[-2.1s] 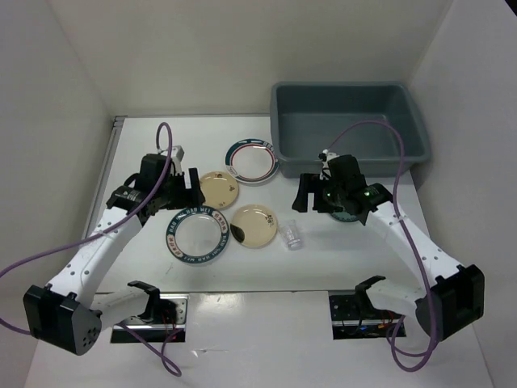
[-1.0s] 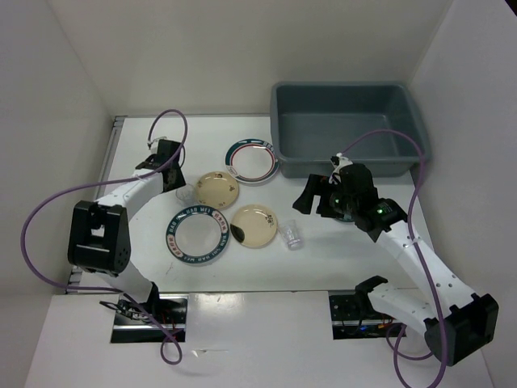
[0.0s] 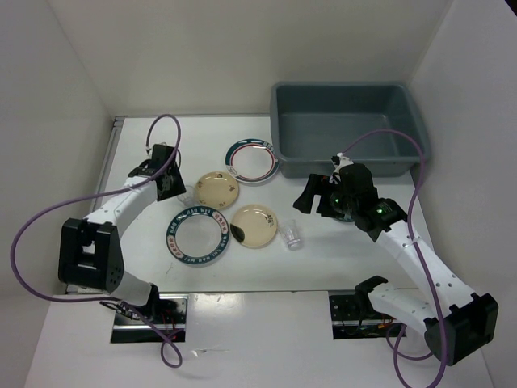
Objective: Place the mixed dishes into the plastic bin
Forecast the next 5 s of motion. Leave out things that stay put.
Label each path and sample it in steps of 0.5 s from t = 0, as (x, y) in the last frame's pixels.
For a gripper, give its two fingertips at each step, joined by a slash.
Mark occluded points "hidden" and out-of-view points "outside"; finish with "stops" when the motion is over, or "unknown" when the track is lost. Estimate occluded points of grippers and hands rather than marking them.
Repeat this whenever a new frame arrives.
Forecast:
clear plastic cup: (187, 195) (187, 188) (223, 142) (286, 128) (302, 141) (301, 151) hidden (296, 150) stops
robot's left gripper: (168, 195)/(179, 191) (178, 201)/(178, 201) (206, 113)/(206, 113) (294, 142)/(294, 142) (294, 140)/(294, 140) (293, 149)/(294, 149) (287, 148)/(294, 150) (280, 103)/(300, 106) (212, 154)/(231, 151) (211, 174)/(229, 171) (211, 179)/(229, 176)
robot's right gripper: (295, 204)/(317, 207) (295, 204)/(317, 207) (301, 199)/(324, 204) (309, 192)/(331, 199) (310, 195)/(333, 201) (309, 196)/(332, 202) (308, 196)/(331, 202) (296, 207)/(318, 211) (279, 232)/(300, 231) (281, 236)/(302, 234) (283, 234)/(298, 232)

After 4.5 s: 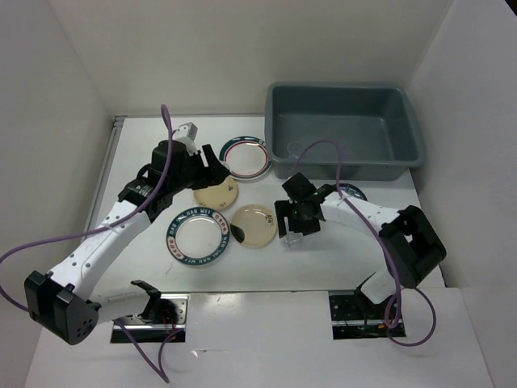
clear plastic cup: (291, 234) (290, 230) (287, 215) (285, 166) (293, 144) hidden (287, 152) hidden hidden hidden hidden
robot's left gripper: (211, 174)/(229, 171) (211, 179)/(229, 176) (212, 179)/(229, 176) (212, 179)/(230, 176) (209, 185)/(228, 182) (208, 186)/(227, 183) (209, 187)/(228, 185) (213, 188)/(231, 186) (213, 204)/(230, 200) (197, 204)/(210, 198) (192, 216)/(205, 208)
robot's right gripper: (281, 236)/(302, 234) (283, 234)/(298, 232) (280, 219)/(295, 217) (280, 151)/(296, 151) (285, 150)/(300, 150) (282, 150)/(296, 149) (279, 144)/(299, 141) (275, 166)/(297, 163) (270, 224)/(286, 223) (267, 221)/(279, 222) (267, 228)/(277, 230)

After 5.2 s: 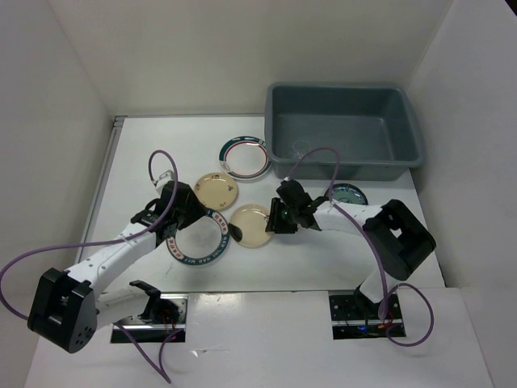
beige plate with black patch: (251, 226) (250, 222) (278, 165) (347, 122) (355, 143) (354, 149) stops
robot's left gripper: (192, 216)/(205, 208) (192, 214)/(205, 206) (193, 212)/(206, 204) (193, 212)/(207, 204) (193, 212)/(207, 204) (194, 214)/(208, 206) (194, 213)/(208, 205) (216, 202)/(230, 197) (222, 209)/(236, 205) stops
robot's right gripper: (266, 230)/(275, 231) (270, 220)/(270, 220) (303, 170)/(303, 170) (368, 134)/(368, 134) (374, 154)/(374, 154) (356, 144)/(368, 152) (382, 102)/(404, 115) (374, 186)/(391, 199) (371, 214)/(371, 214) (370, 210)/(370, 210) (377, 199)/(377, 199)

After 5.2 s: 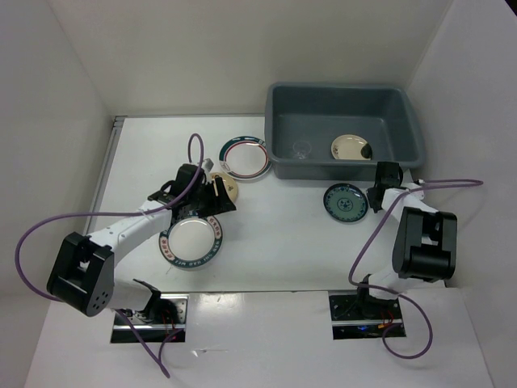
small blue patterned plate: (345, 203) (345, 203) (336, 207) (328, 213) (328, 213) (319, 214) (302, 218) (294, 220) (292, 221) (293, 221) (291, 213)
robot's right gripper: (375, 201)/(375, 201) (372, 192)/(372, 192) (348, 191)/(348, 191) (331, 191)/(331, 191) (360, 200)/(360, 200) (351, 206)/(351, 206) (313, 204)/(313, 204) (314, 194)/(322, 205) (314, 222)/(323, 233) (309, 232)/(313, 237) (307, 223)/(307, 223)

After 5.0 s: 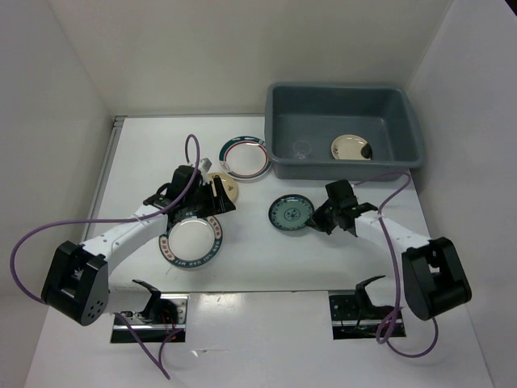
small blue patterned plate: (291, 213) (292, 193) (319, 124) (341, 127) (335, 137) (326, 137) stops
white plate with green and red rim: (246, 158) (246, 158) (246, 158) (246, 158) (246, 158) (246, 158) (246, 158) (246, 158) (246, 158) (242, 155) (203, 132)
robot's left gripper: (220, 210)/(235, 207) (219, 216)/(234, 213) (219, 211)/(236, 208) (216, 209)/(235, 206) (215, 208)/(234, 206) (206, 183)/(225, 177) (199, 169)/(211, 159) (213, 157)/(217, 154) (218, 157)/(222, 153) (224, 159)/(224, 159) (177, 132)/(177, 132)
robot's right gripper: (307, 223)/(307, 223) (303, 210)/(303, 210) (338, 133)/(338, 133) (354, 138)/(354, 138) (352, 146)/(355, 149) (364, 117)/(371, 126) (336, 136)/(347, 144) (338, 149)/(349, 157) (336, 150)/(347, 158) (334, 149)/(348, 160) (298, 165)/(315, 173)

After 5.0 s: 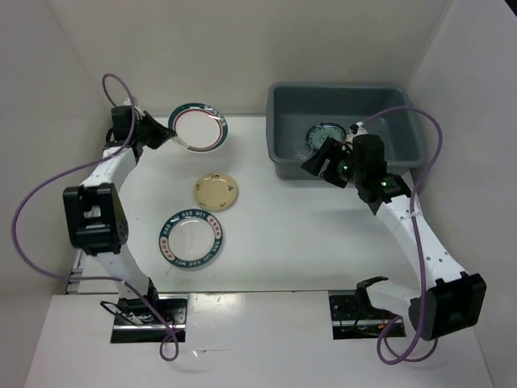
white plate with green and red rim: (198, 128) (248, 173) (256, 170) (271, 159) (326, 122) (339, 128) (339, 133) (322, 128) stops
robot's left gripper: (176, 133)/(176, 133) (221, 171)/(221, 171) (231, 167)/(231, 167) (227, 164)/(238, 151) (211, 128)/(223, 118) (211, 166)/(225, 153) (207, 170)/(221, 157) (201, 174)/(217, 161) (184, 184)/(201, 172) (194, 193)/(199, 190) (203, 180)/(203, 180)
robot's right gripper: (303, 165)/(320, 173) (279, 152)/(295, 157) (276, 159)/(287, 162) (279, 159)/(279, 159) (347, 115)/(347, 115) (361, 131)/(361, 131) (363, 129)/(366, 132) (357, 128)/(368, 137) (304, 129)/(320, 133) (316, 149)/(332, 155) (302, 152)/(319, 158)

